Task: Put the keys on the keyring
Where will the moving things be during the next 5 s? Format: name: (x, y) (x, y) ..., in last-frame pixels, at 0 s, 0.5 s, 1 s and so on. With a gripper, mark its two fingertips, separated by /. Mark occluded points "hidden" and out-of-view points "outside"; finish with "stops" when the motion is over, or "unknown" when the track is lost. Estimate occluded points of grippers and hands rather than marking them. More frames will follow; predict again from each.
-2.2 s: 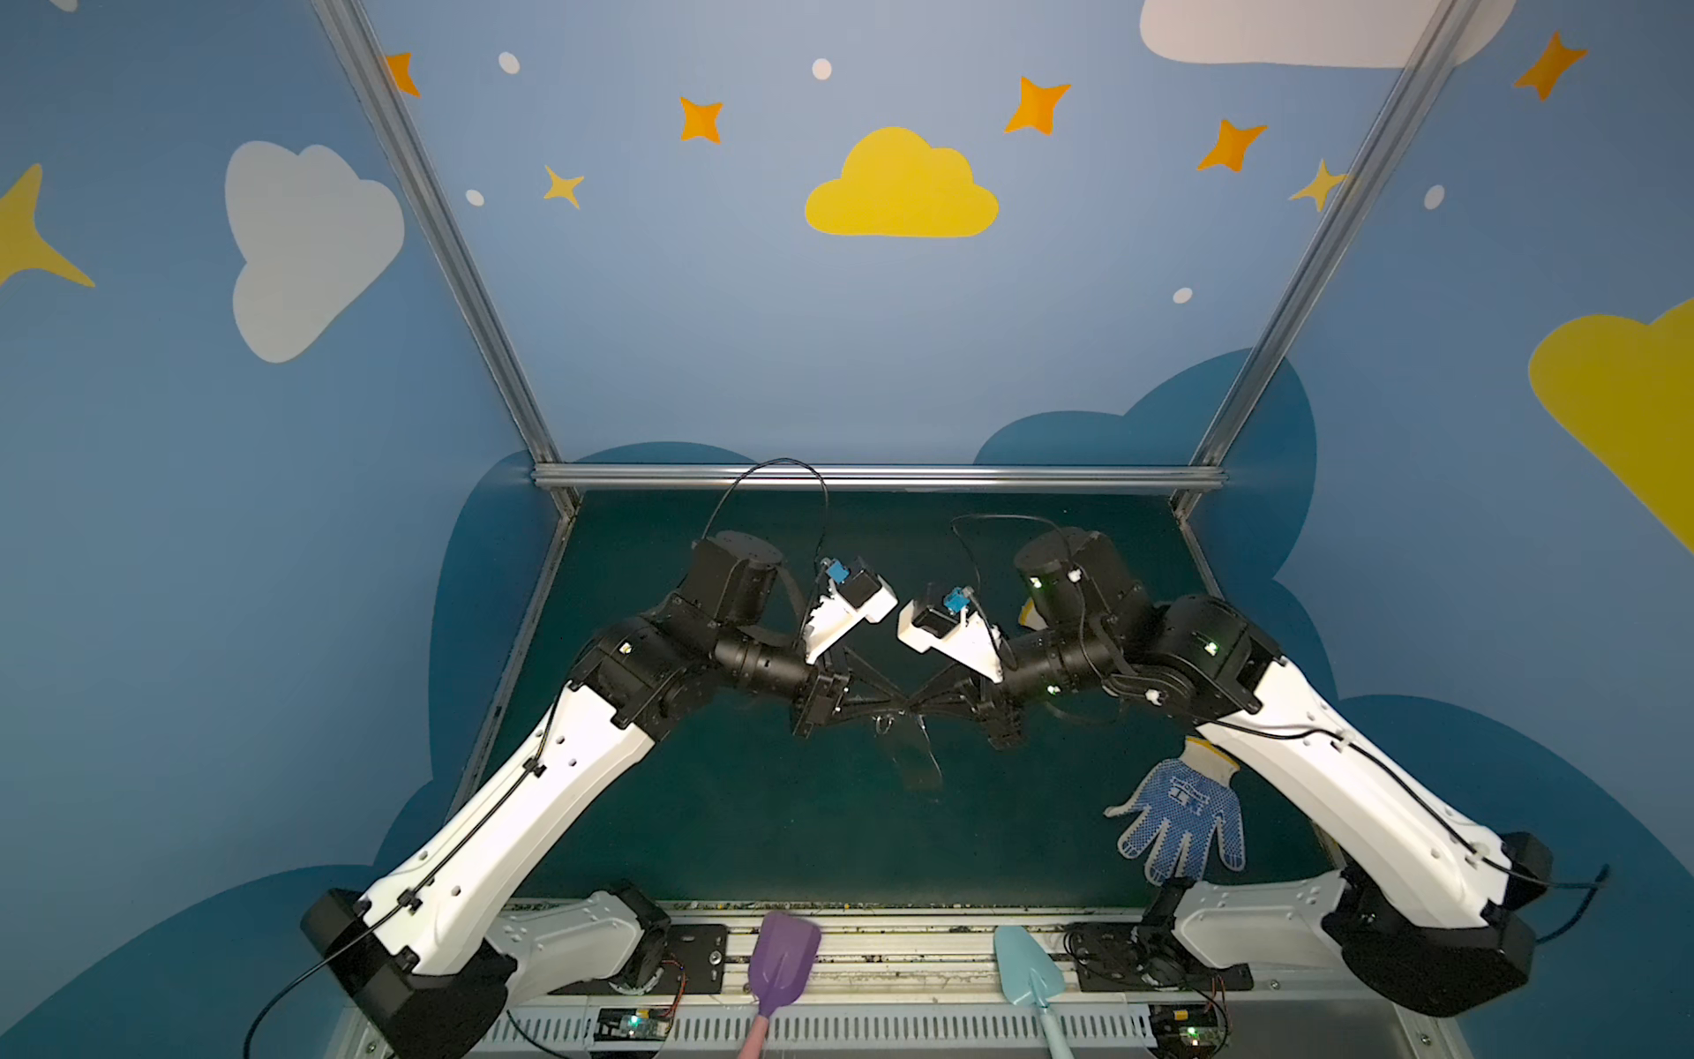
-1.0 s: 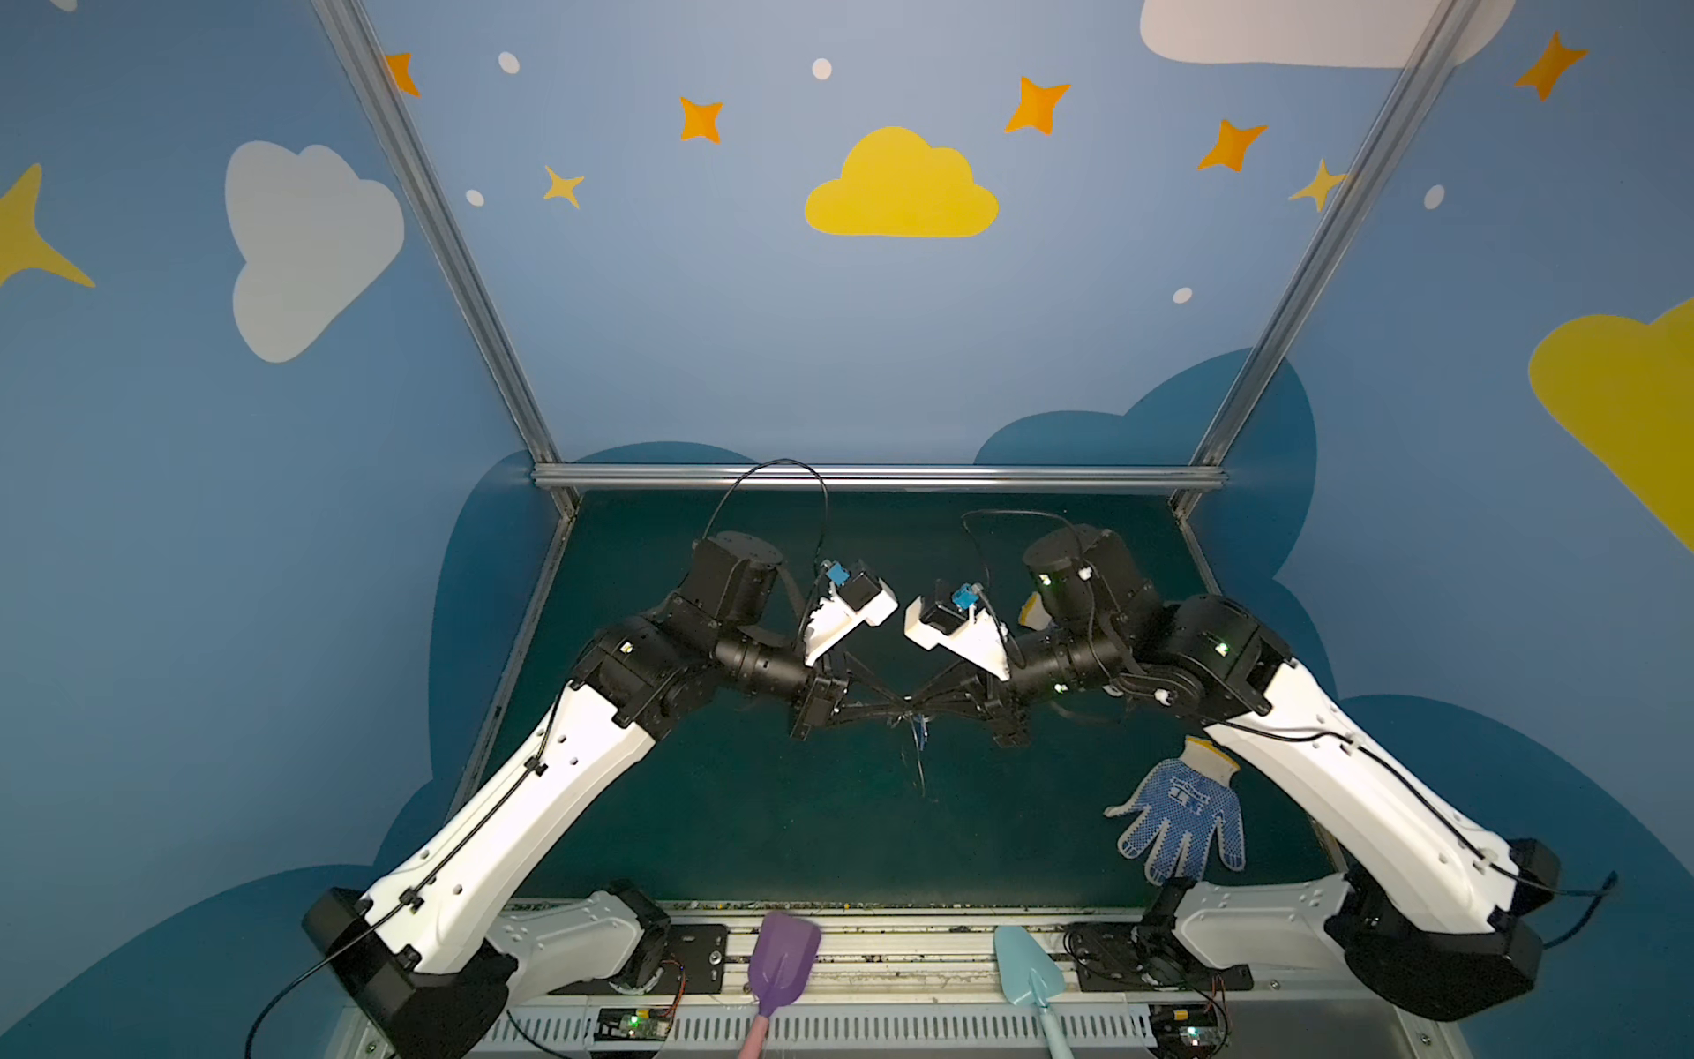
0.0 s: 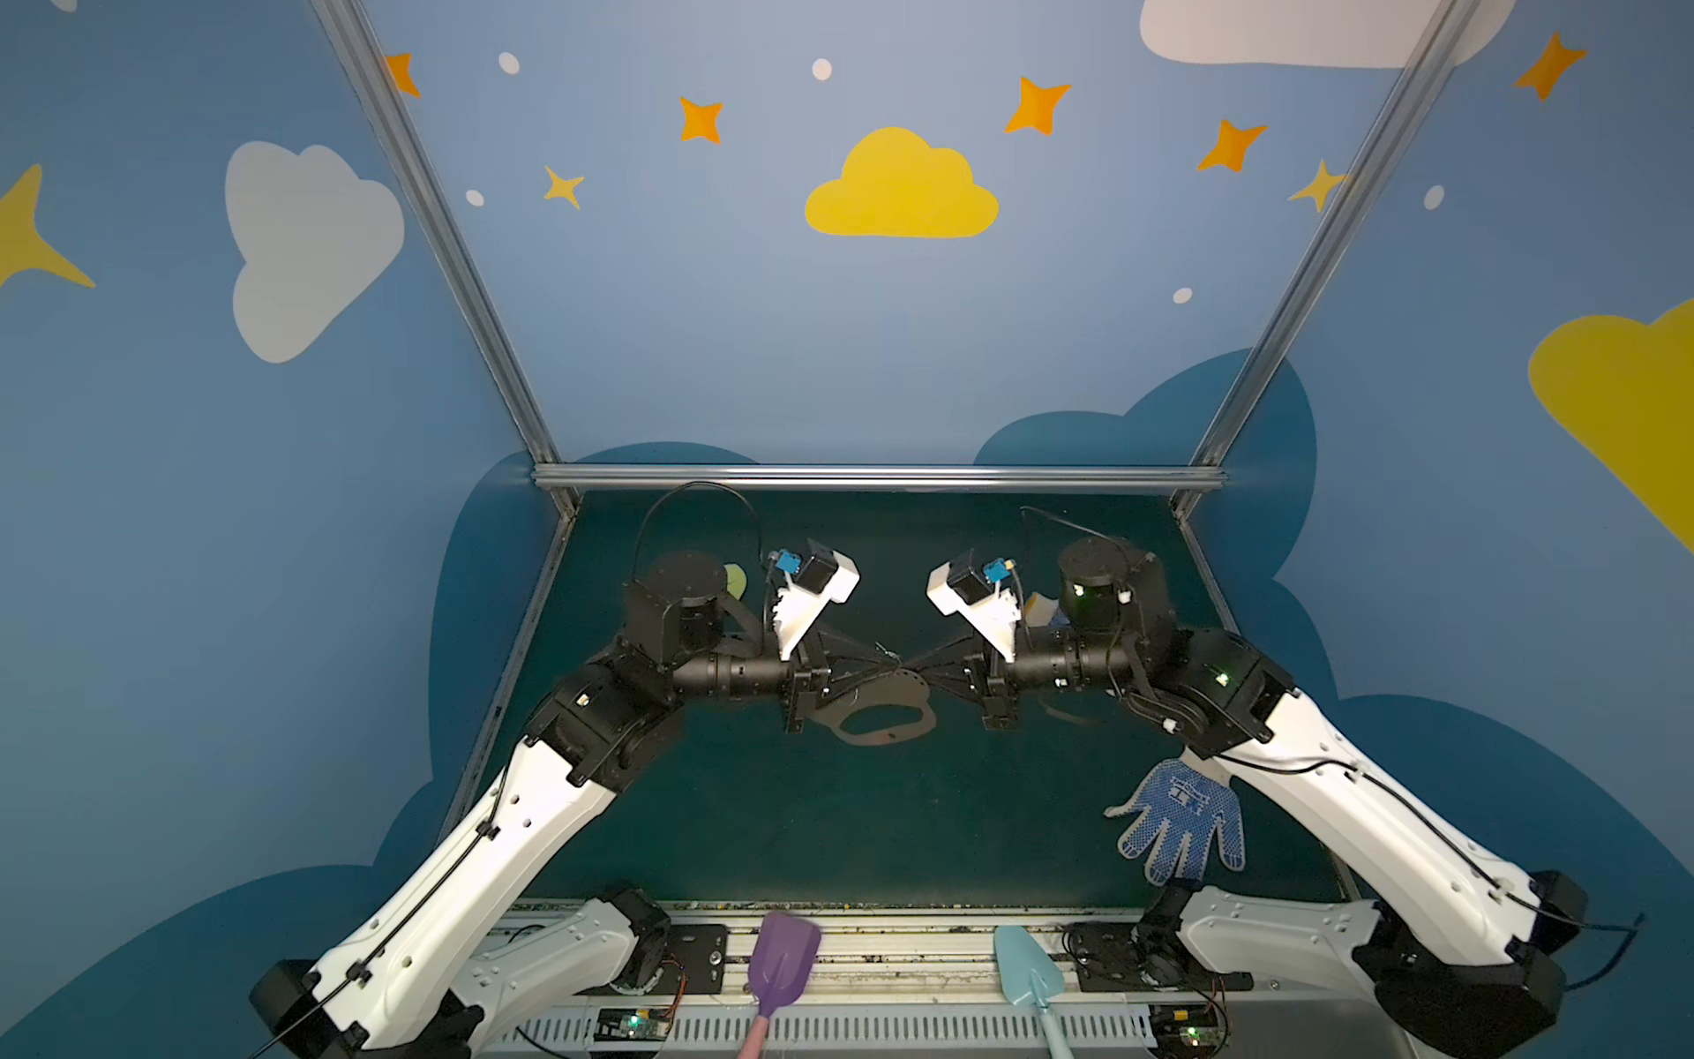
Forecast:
grey metal keyring holder: (876, 707) (888, 716) (890, 719) (896, 711) (901, 704) (898, 690) (887, 662) (904, 654) (914, 651) stops
key with blue tag: (903, 670) (906, 674) (895, 699) (901, 693) (907, 678) (902, 666) (900, 638) (925, 649) (934, 648) (934, 638) (934, 634)
left gripper: (892, 659)/(892, 667) (894, 661)/(894, 669) (896, 660)/(896, 668) (897, 659)/(897, 667) (896, 659)/(896, 667) (889, 651)/(889, 660) (876, 630)/(876, 641) (895, 660)/(897, 671) (915, 667)/(919, 676) (937, 657)/(942, 665) (912, 651)/(918, 659)
right gripper: (903, 659)/(903, 667) (914, 654)/(914, 665) (909, 659)/(909, 671) (914, 650)/(912, 667) (910, 649)/(909, 665) (897, 644)/(898, 654) (889, 612)/(892, 620) (922, 617)/(926, 627) stops

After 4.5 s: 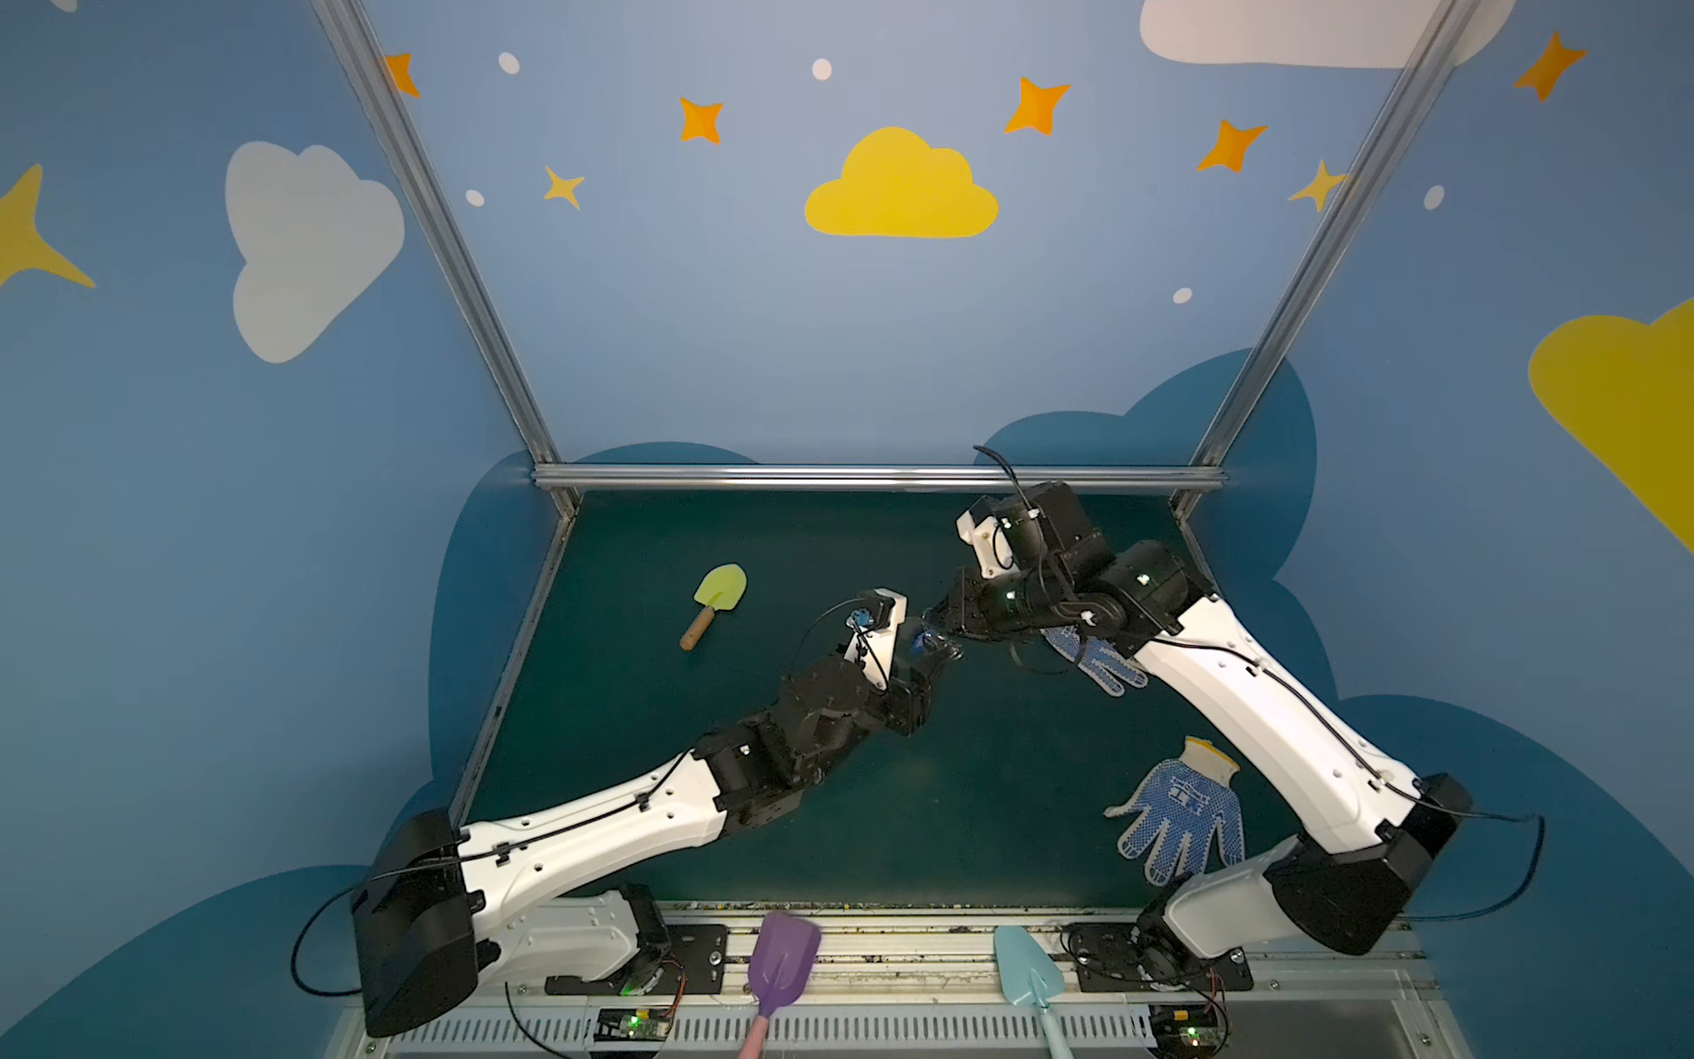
grey metal keyring holder: (921, 651) (923, 646) (916, 643) (913, 643) (911, 643) (900, 654) (900, 658) (897, 660) (889, 665) (874, 674) (867, 684)
key with blue tag: (934, 638) (934, 634) (932, 641) (921, 638) (916, 641) (903, 646) (888, 644) (883, 646) (885, 652) (888, 659) (882, 674)
left gripper: (937, 657)/(942, 665) (912, 651)/(918, 659) (905, 651)/(911, 659) (889, 635)/(895, 643) (884, 638)/(889, 646) (876, 638)/(881, 646) (871, 640)/(876, 648) (869, 641)/(875, 649) (873, 647)/(877, 656) (877, 663)/(878, 673) (875, 674)/(874, 686)
right gripper: (934, 614)/(937, 625) (929, 612)/(931, 623) (921, 612)/(924, 622) (908, 606)/(911, 614) (903, 606)/(905, 614) (895, 609)/(897, 617) (893, 614)/(895, 622) (890, 619)/(892, 629) (907, 623)/(910, 633) (957, 624)/(961, 635) (986, 633)/(991, 643)

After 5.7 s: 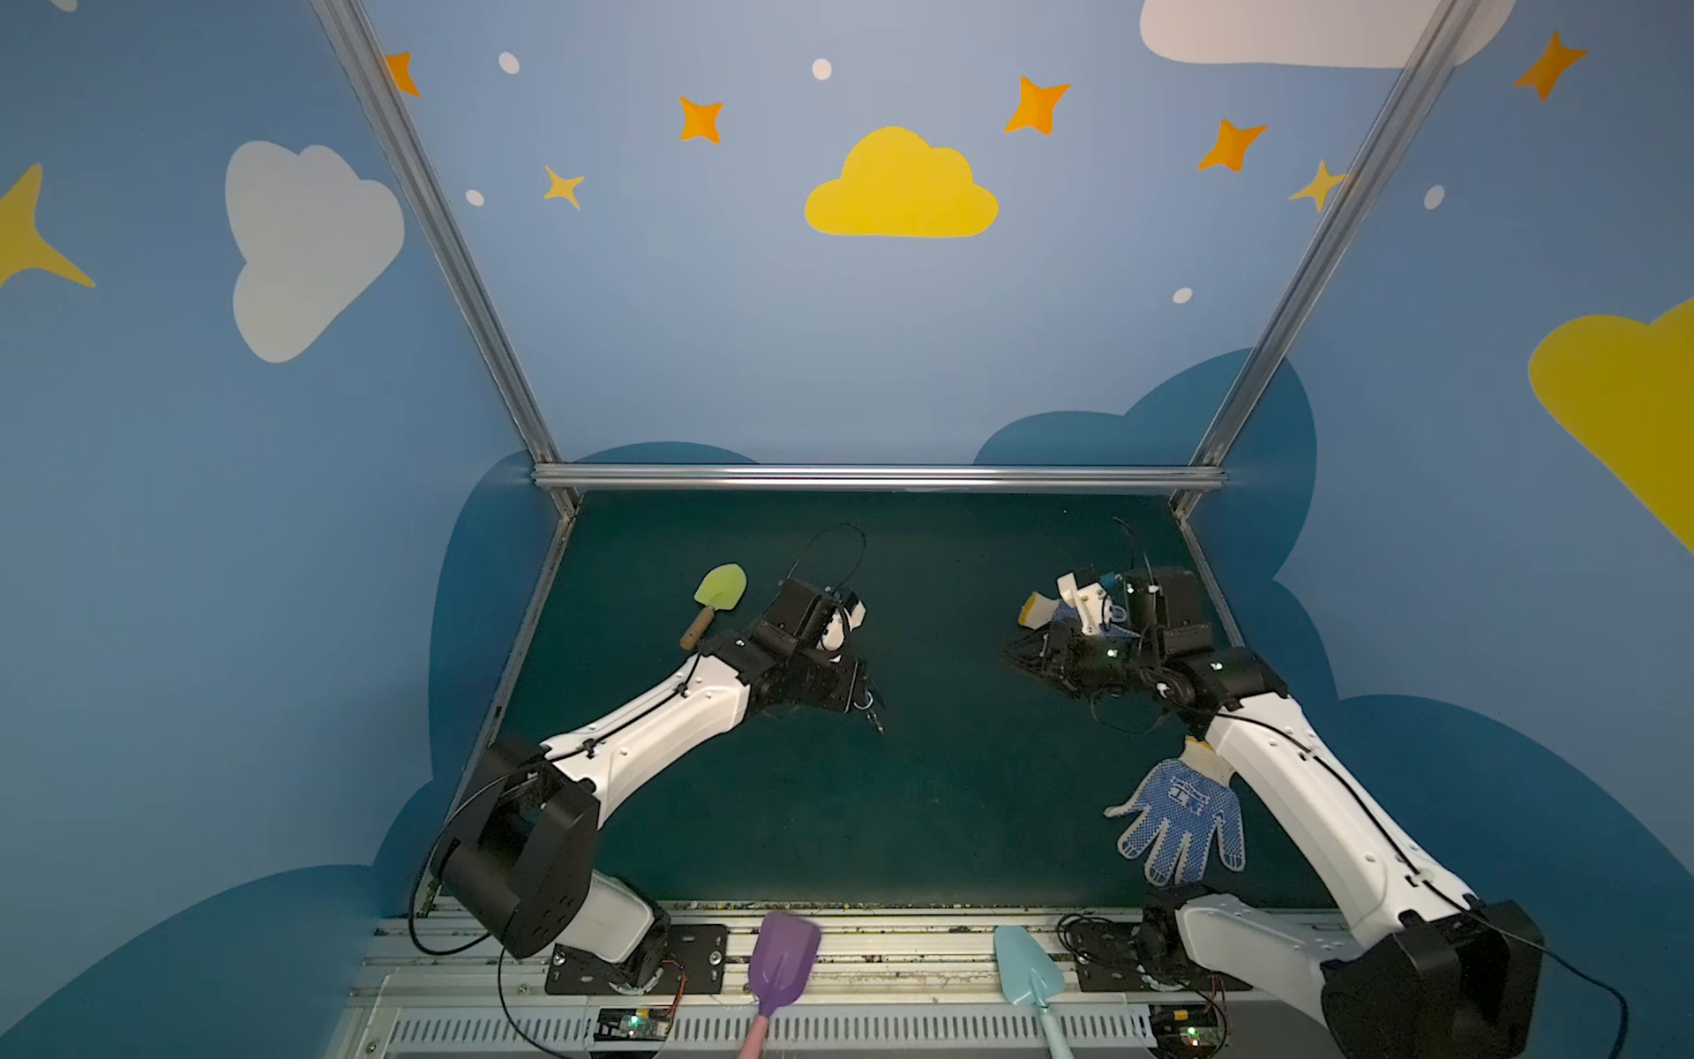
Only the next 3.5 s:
grey metal keyring holder: (863, 699) (863, 715) (863, 730) stops
key with blue tag: (865, 702) (862, 735) (858, 769) stops
left gripper: (865, 683)/(863, 699) (847, 684)/(845, 710) (829, 685)/(827, 721) (718, 669)/(733, 690) (610, 651)/(644, 654) (664, 646)/(699, 651) stops
right gripper: (1006, 651)/(1011, 662) (1003, 650)/(1009, 661) (1001, 649)/(1006, 659) (1050, 652)/(1064, 657) (1099, 658)/(1124, 655) (1074, 667)/(1103, 662) stops

